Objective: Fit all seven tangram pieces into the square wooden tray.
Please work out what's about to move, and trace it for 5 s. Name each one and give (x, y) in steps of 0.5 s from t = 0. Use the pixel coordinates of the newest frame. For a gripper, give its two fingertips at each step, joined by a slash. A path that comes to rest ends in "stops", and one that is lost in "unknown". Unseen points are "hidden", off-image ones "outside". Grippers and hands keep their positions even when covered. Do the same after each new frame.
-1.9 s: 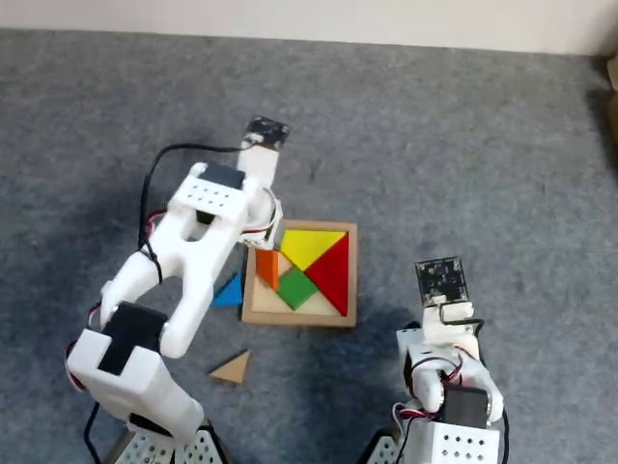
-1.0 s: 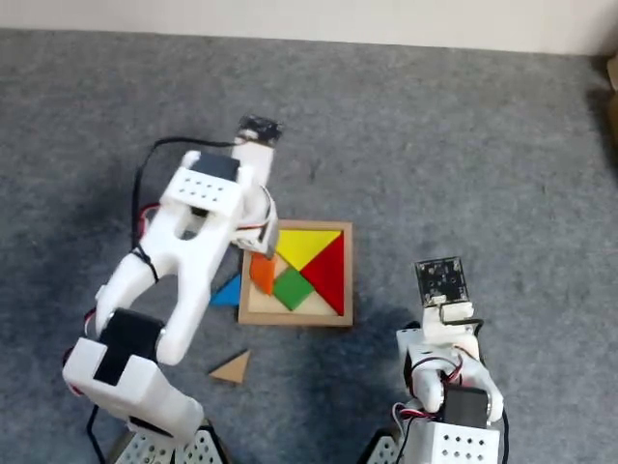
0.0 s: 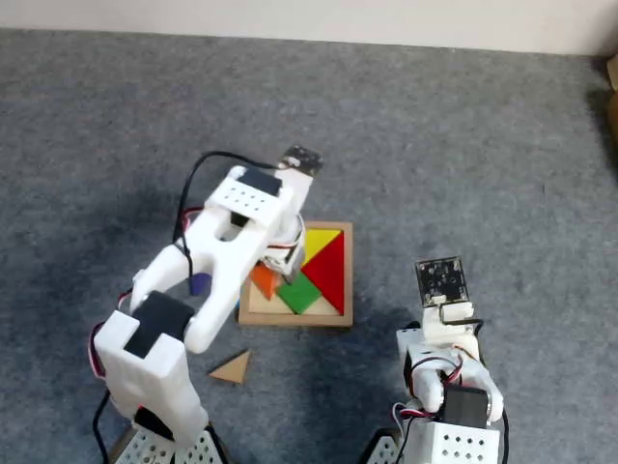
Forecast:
left gripper: (271, 276)/(291, 284) (273, 276)/(293, 286) (265, 276)/(284, 285) (254, 275)/(273, 284) (245, 273)/(263, 282) (242, 267)/(261, 276) (238, 260)/(259, 270) (216, 253)/(245, 262) (185, 255)/(223, 266) (194, 285)/(227, 304) (210, 329)/(240, 351)

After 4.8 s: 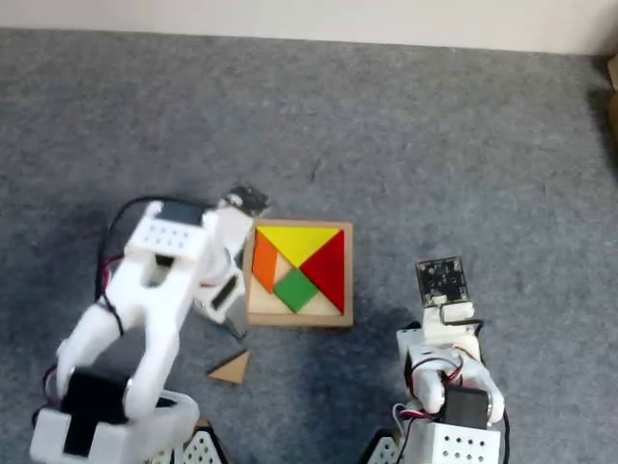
small tan triangle: (233, 369) (233, 369) (233, 369) hidden hidden hidden hidden (261, 261) (266, 254) (270, 254) (276, 257)
left gripper: (209, 317)/(240, 339) (212, 348)/(239, 369) (217, 365)/(239, 385) (225, 335)/(245, 350) (233, 304)/(250, 315) (239, 280)/(256, 287) (247, 268)/(267, 273) (259, 258)/(280, 265) (265, 250)/(288, 260) (269, 247)/(299, 260) (277, 250)/(310, 265)

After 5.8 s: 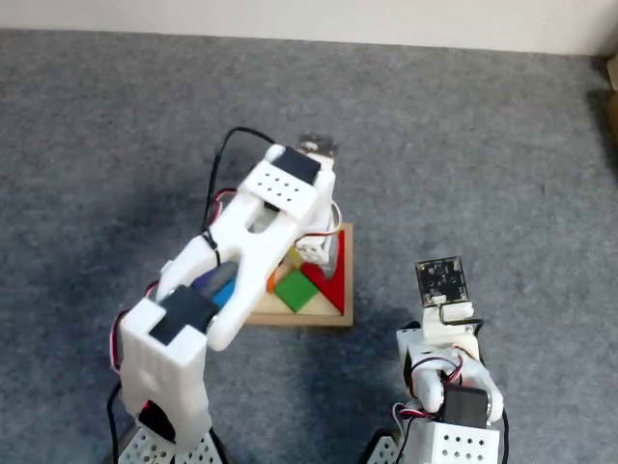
left gripper: (291, 259)/(329, 276) (282, 255)/(317, 274) (276, 256)/(309, 276) (278, 264)/(310, 283) (276, 260)/(308, 278) (260, 271)/(292, 286) (226, 276)/(253, 289) (206, 301)/(230, 312) (192, 300)/(217, 308) (195, 308)/(220, 317) (200, 311)/(224, 321)

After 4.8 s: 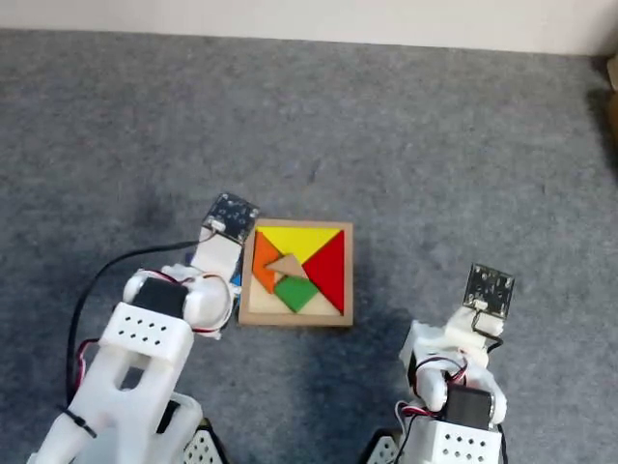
left gripper: (197, 312)/(221, 322) (205, 310)/(229, 321) (214, 314)/(237, 326) (218, 314)/(241, 326) (245, 294)/(267, 304) (266, 284)/(285, 294) (264, 263)/(282, 272) (268, 256)/(285, 265) (278, 259)/(294, 269) (278, 260)/(292, 270) (273, 252)/(286, 262)

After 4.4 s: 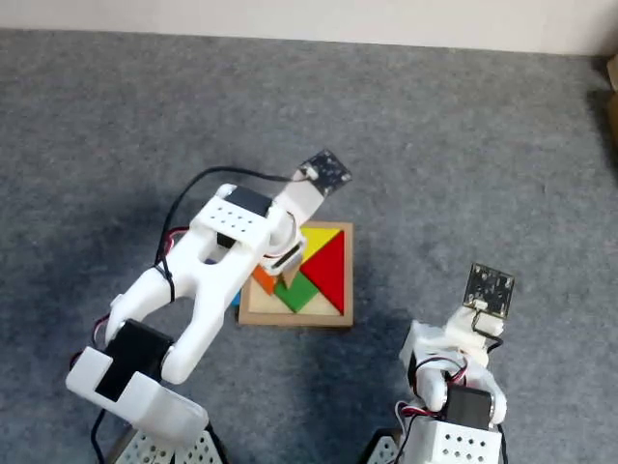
green square: (295, 290) (298, 291) (300, 292) (300, 292) (300, 292) (301, 292) (302, 292) (305, 292) (309, 292) stops
small light blue triangle: (228, 294) (228, 294) (228, 294) (228, 294) (227, 294) (224, 294) (222, 289) (221, 284) (220, 281) stops
left gripper: (279, 262)/(294, 272) (274, 254)/(288, 264) (270, 248)/(284, 258) (260, 255)/(278, 268) (211, 275)/(233, 293) (208, 287)/(233, 308) (212, 284)/(235, 303) (212, 277)/(235, 294) (208, 269)/(233, 286) (204, 267)/(232, 284) (200, 269)/(230, 288)

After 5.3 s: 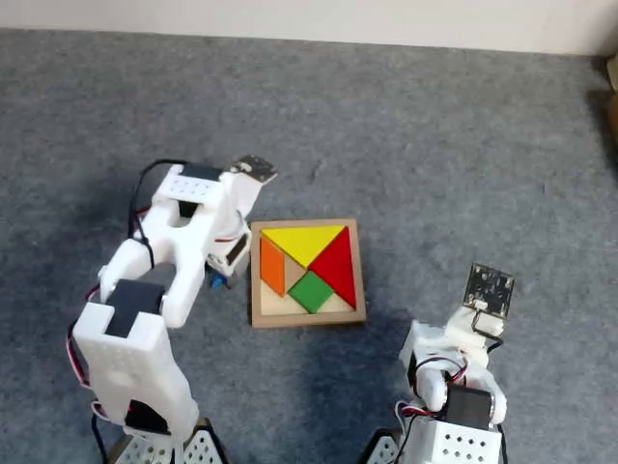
small light blue triangle: (220, 273) (230, 262) (232, 262) (231, 263) (227, 266) (248, 270) (283, 279) (311, 291) (321, 301) stops
left gripper: (209, 269)/(231, 288) (223, 254)/(244, 274) (218, 236)/(244, 253) (217, 247)/(241, 265) (222, 254)/(241, 274) (248, 260)/(264, 279) (285, 270)/(303, 287) (315, 283)/(333, 298) (324, 287)/(345, 302) (318, 280)/(339, 295) (311, 279)/(329, 295)

